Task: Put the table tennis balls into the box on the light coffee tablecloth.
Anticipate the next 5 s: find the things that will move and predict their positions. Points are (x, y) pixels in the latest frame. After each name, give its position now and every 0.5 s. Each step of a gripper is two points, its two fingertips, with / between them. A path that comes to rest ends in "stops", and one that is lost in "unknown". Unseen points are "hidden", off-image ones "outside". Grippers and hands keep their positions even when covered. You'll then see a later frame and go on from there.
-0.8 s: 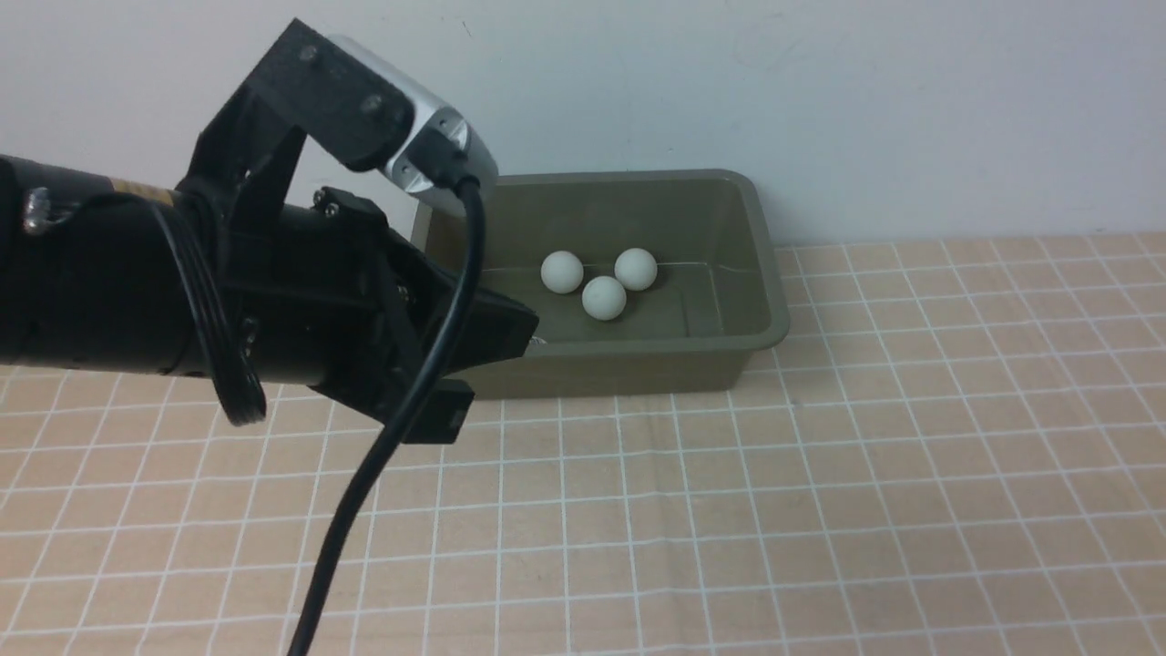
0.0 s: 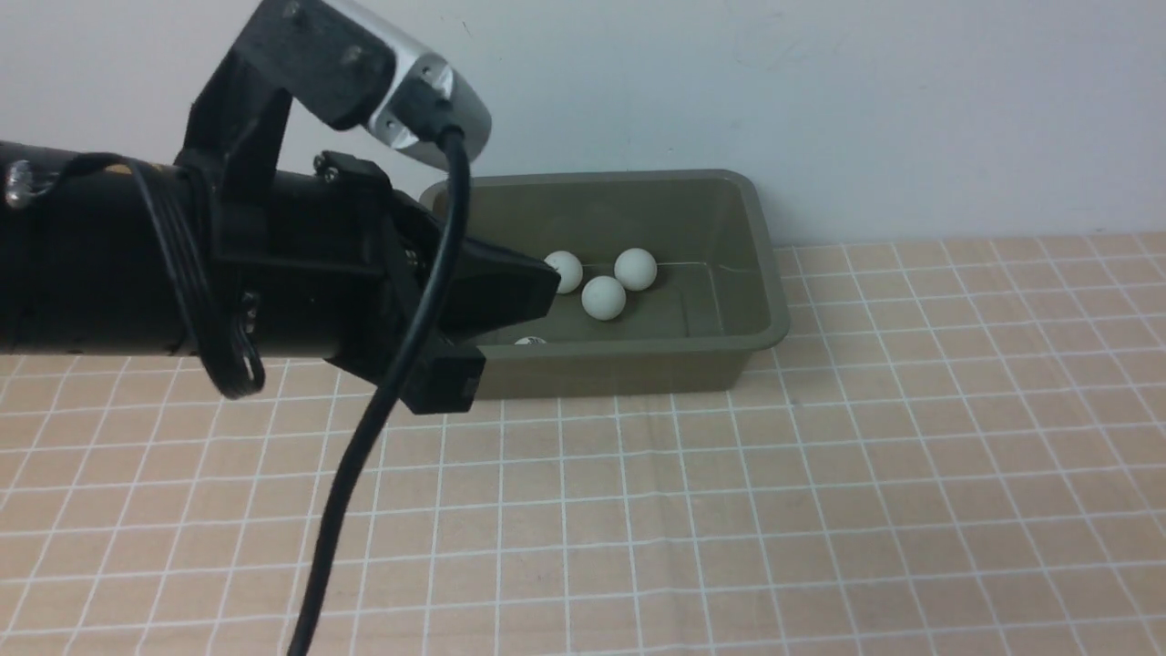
robot's left gripper: (544, 283)/(544, 283) (153, 316)/(153, 316) (143, 479)/(143, 479) (22, 650)/(22, 650) outside outside outside stops

